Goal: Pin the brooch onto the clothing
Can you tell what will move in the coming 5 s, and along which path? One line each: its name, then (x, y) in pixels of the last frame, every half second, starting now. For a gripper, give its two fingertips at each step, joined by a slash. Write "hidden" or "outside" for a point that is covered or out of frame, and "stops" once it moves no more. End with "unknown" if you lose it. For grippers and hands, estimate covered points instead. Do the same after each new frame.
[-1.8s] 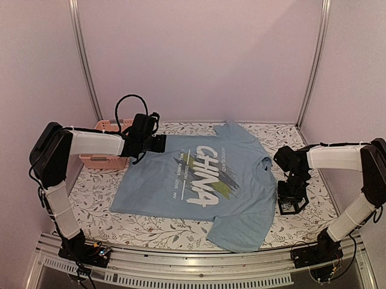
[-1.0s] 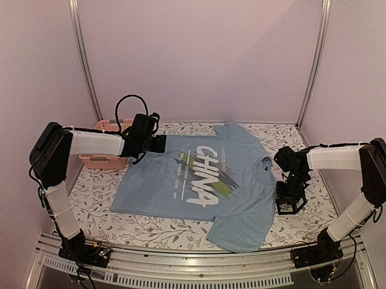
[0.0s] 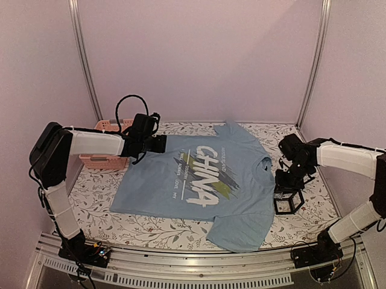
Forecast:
gold brooch: (279, 195) (260, 149) (240, 142) (236, 139) (234, 139) (225, 139) (214, 139) (208, 133) stops
robot's left gripper: (151, 140)/(165, 142) (181, 127)/(196, 133) (223, 137)/(234, 144) (229, 137)/(236, 139) (231, 137)/(233, 138) (231, 138)/(231, 138) (213, 145)/(213, 145) (204, 137)/(204, 137) stops
robot's right gripper: (276, 191)/(282, 192) (258, 147)/(263, 148) (235, 135)/(241, 137) (230, 132)/(236, 133) (229, 131)/(235, 133) (228, 131)/(236, 133) (239, 113)/(252, 117) (226, 129)/(235, 130) (216, 122)/(222, 123) (208, 125)/(210, 125) (207, 127)/(207, 127)

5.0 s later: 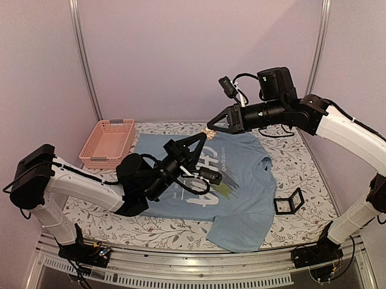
gold brooch: (209, 133) (210, 130) (217, 107) (216, 103) (215, 102) (217, 104) (223, 113) (224, 124) (224, 128) stops
robot's left gripper: (205, 136)/(205, 136) (202, 129)/(206, 140) (204, 122)/(214, 140) (212, 110)/(216, 117) (215, 106)/(218, 109) (217, 107)/(217, 107) (222, 116)/(222, 116) (223, 132)/(223, 132) stops
robot's right gripper: (207, 127)/(208, 127) (209, 125)/(209, 125) (219, 99)/(219, 99) (219, 95)/(219, 95) (218, 96)/(218, 96) (219, 98)/(219, 98) (237, 112)/(241, 104) (232, 129)/(234, 124) (230, 131)/(231, 128) stops

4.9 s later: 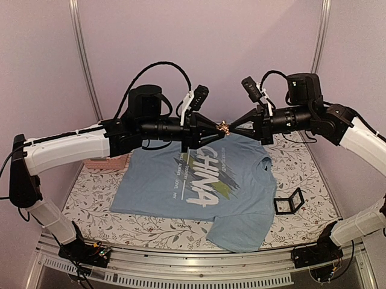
gold brooch: (223, 128) (224, 126) (224, 127) (224, 129) (223, 130) (224, 130) (223, 128) (222, 132) (222, 137) stops
robot's left gripper: (222, 130)/(224, 134) (223, 131)/(223, 131) (222, 132)/(222, 132) (222, 135)/(222, 135) (223, 137)/(223, 137) (225, 138)/(225, 138) (224, 135)/(224, 135) (217, 137)/(217, 137) (220, 141)/(220, 141) stops
robot's right gripper: (229, 129)/(229, 129) (230, 127)/(230, 127) (227, 133)/(229, 125) (225, 131)/(226, 126) (226, 131)/(226, 128) (225, 132)/(226, 129) (227, 145)/(229, 134) (241, 134)/(245, 122) (225, 138)/(226, 131) (225, 138)/(226, 132) (226, 140)/(226, 137)

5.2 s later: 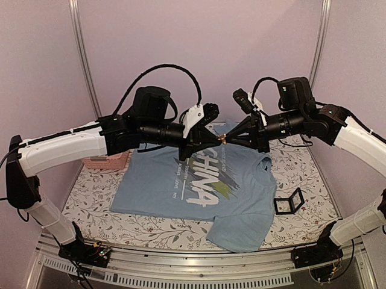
gold brooch: (223, 138) (222, 139) (234, 151) (249, 166) (246, 174) (244, 180) (241, 180) (239, 180) (238, 180) stops
robot's left gripper: (221, 143)/(221, 143) (220, 138)/(221, 146) (212, 152)/(220, 167) (222, 182)/(228, 193) (230, 187)/(234, 194) (233, 191)/(233, 191) (234, 187)/(235, 190) (232, 189)/(234, 192) stops
robot's right gripper: (226, 140)/(226, 138) (226, 139)/(226, 139) (250, 156)/(250, 156) (253, 167)/(253, 167) (249, 174)/(249, 174) (247, 180)/(247, 180) (244, 179)/(244, 179) (242, 178)/(242, 178) (241, 179)/(241, 179) stops

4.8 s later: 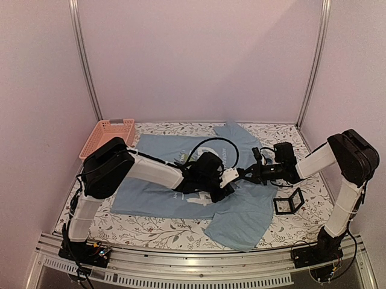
gold brooch: (237, 177) (236, 180) (236, 182) (234, 185) (235, 187) (236, 187) (235, 188) (234, 191) stops
robot's left gripper: (233, 192)/(233, 192) (233, 192)/(233, 192) (232, 191)/(232, 191) (232, 191)/(232, 191) (232, 191)/(232, 191) (232, 191)/(232, 191) (229, 191)/(232, 197) (224, 183)/(229, 196) (227, 188)/(231, 199) (230, 192)/(231, 196) (230, 194)/(231, 195)
robot's right gripper: (239, 176)/(239, 176) (239, 179)/(239, 179) (239, 182)/(239, 182) (239, 183)/(239, 183) (238, 189)/(238, 189) (240, 188)/(240, 188) (239, 189)/(239, 189) (237, 192)/(237, 192) stops

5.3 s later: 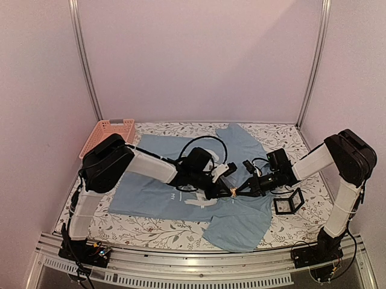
gold brooch: (233, 192) (234, 190) (234, 188) (233, 185) (232, 183) (232, 181) (233, 180) (233, 181) (233, 183) (232, 186) (232, 187)
robot's left gripper: (230, 193)/(230, 194) (230, 191)/(230, 191) (229, 189)/(229, 189) (229, 189)/(229, 189) (227, 184)/(227, 184) (227, 183)/(227, 183) (229, 183)/(229, 183) (229, 185)/(229, 185) (229, 186)/(229, 186) (229, 190)/(229, 190) (229, 190)/(229, 190)
robot's right gripper: (236, 193)/(236, 193) (236, 188)/(239, 190) (242, 197)/(246, 195) (239, 193)/(243, 187) (239, 191)/(242, 189) (239, 192)/(241, 190) (237, 190)/(241, 186) (233, 192)/(238, 185) (230, 191)/(233, 185) (229, 189)/(230, 185) (230, 192)/(230, 190)

